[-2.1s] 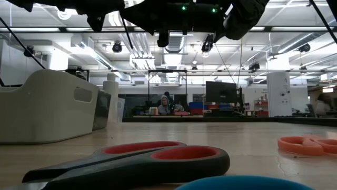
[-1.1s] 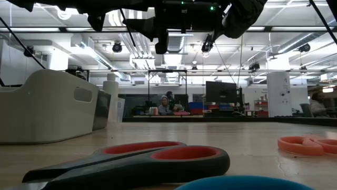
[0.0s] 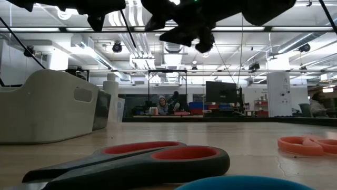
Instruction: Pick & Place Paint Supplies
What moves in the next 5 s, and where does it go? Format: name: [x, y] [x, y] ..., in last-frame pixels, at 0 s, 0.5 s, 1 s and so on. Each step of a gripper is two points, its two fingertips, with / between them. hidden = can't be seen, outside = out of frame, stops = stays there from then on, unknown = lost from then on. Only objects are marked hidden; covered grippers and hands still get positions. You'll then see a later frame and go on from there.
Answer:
thin paintbrush: [123, 18] [100, 30] [68, 42] hidden hidden hidden hidden hidden hidden hidden hidden
robot's left gripper: [124, 5]/[124, 5] [106, 32]/[106, 31] [70, 47]/[69, 47] [56, 87]/[55, 87] [55, 97]/[53, 98] [74, 76]/[73, 75] outside outside outside outside [101, 3]/[98, 1]
robot's right gripper: [145, 30]/[158, 38] [152, 33]/[165, 40] [154, 45]/[166, 49] [156, 51]/[168, 56] stops

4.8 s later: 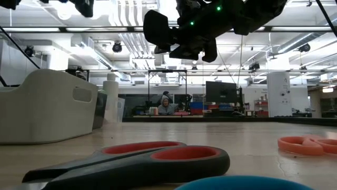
robot's left gripper: outside [98, 15]/[96, 13] [98, 14]/[96, 12] [98, 16]/[95, 14] [94, 27]/[91, 25] [94, 27]/[91, 25] [99, 28]/[97, 27] [64, 22]/[59, 21] [80, 32]/[78, 31] [69, 18]/[67, 17] [69, 19]/[66, 18]

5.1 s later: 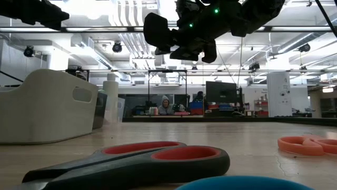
black and red scissors: [124, 167] [124, 167] [124, 167] [124, 167] [124, 167] [124, 167] [124, 167] [124, 167] [124, 167] [120, 166] [101, 159]
robot's left gripper: [69, 17]/[66, 16] [68, 21]/[65, 20] [68, 21]/[65, 21] [68, 21]/[65, 21] [68, 22]/[65, 21] [68, 22]/[65, 21] [68, 24]/[65, 23] [67, 29]/[64, 28] stops
robot's right gripper: [156, 53]/[169, 57] [156, 53]/[169, 57] [146, 48]/[157, 47] [158, 15]/[155, 31] [167, 58]/[162, 66] [170, 69]/[163, 76] [167, 105]/[155, 110] [142, 105]/[134, 110] [139, 106]/[134, 111] [141, 139]/[134, 134] [138, 147]/[135, 140]

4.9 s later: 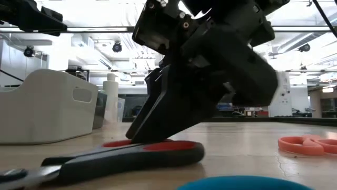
black and red scissors: [103, 161] [93, 150] [87, 144] [83, 91] [88, 17] [71, 12] [38, 54] [34, 80] hidden hidden hidden
robot's right gripper: [137, 147]/[133, 139] [142, 148]/[142, 144] [144, 149]/[144, 148] [136, 113]/[136, 113] [88, 19]/[88, 21] [73, 18]/[74, 19] [67, 69]/[68, 69] [70, 90]/[71, 90] [69, 90]/[71, 91] [64, 81]/[71, 84] [59, 4]/[66, 12]

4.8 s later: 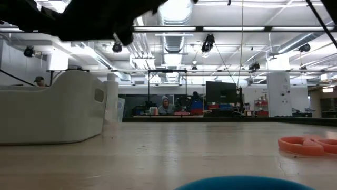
blue scissors: [243, 185] [243, 185] [243, 185] [243, 185] [243, 185] [243, 185] [242, 183] [180, 171] [117, 159] [112, 158] [102, 155]
robot's right gripper: [54, 31]/[62, 37] [98, 0]/[103, 10] [180, 52]/[177, 57] [191, 56]/[185, 63] [238, 59]/[221, 70] [249, 114]/[230, 118] outside/[229, 182] [203, 169]/[199, 158] [162, 150]/[165, 144] [158, 155]/[162, 150] [159, 156]/[159, 156]

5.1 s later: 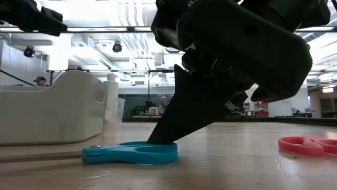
blue scissors: [100, 154] [103, 83] [98, 17] [71, 34] [45, 68] [44, 73] [41, 67] [40, 64] [42, 71] hidden hidden
robot's right gripper: [159, 156]/[159, 155] [154, 97]/[154, 97] [111, 2]/[112, 3] [85, 41]/[85, 42] [82, 81]/[82, 81] [82, 85]/[82, 85] [76, 75]/[76, 76] [79, 77]/[79, 77] [78, 77]/[81, 79] [78, 59]/[82, 62] [151, 42]/[151, 45]

